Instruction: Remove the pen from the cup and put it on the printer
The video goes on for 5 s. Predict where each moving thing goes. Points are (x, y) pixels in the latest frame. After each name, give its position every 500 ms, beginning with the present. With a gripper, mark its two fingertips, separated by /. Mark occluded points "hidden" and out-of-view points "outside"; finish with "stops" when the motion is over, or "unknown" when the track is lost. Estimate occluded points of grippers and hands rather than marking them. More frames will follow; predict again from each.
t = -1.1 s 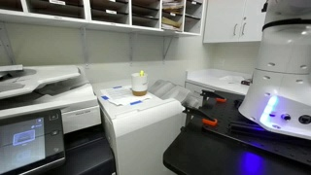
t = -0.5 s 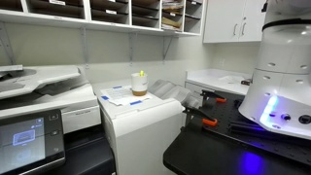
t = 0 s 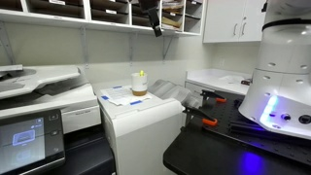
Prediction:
yellow highlighter pen: (140, 81) (140, 81) (140, 81) (140, 81) (140, 81) (140, 81) (140, 81) (141, 81) (141, 82) (143, 77) (139, 61)
gripper: (157, 36)/(159, 36) (155, 41)/(158, 40) (149, 58)/(156, 57) (137, 66)/(146, 65) (132, 71)/(141, 69) (136, 75)/(144, 72) (134, 76)/(143, 74) (137, 76)/(146, 74) (141, 76)/(144, 75) (141, 71)/(144, 71) (137, 55)/(140, 54)

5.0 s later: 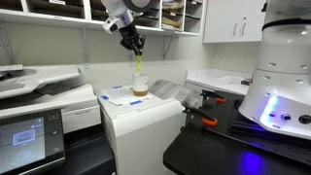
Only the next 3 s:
yellow highlighter pen: (139, 61) (132, 63) (125, 77) (124, 87) (125, 93) (127, 96) (127, 96)
gripper: (137, 55)/(140, 54) (131, 56)/(134, 55) (121, 72)/(125, 71) (120, 83)/(124, 82) (117, 87)/(124, 82) (110, 83)/(125, 76) (116, 72)/(131, 67)

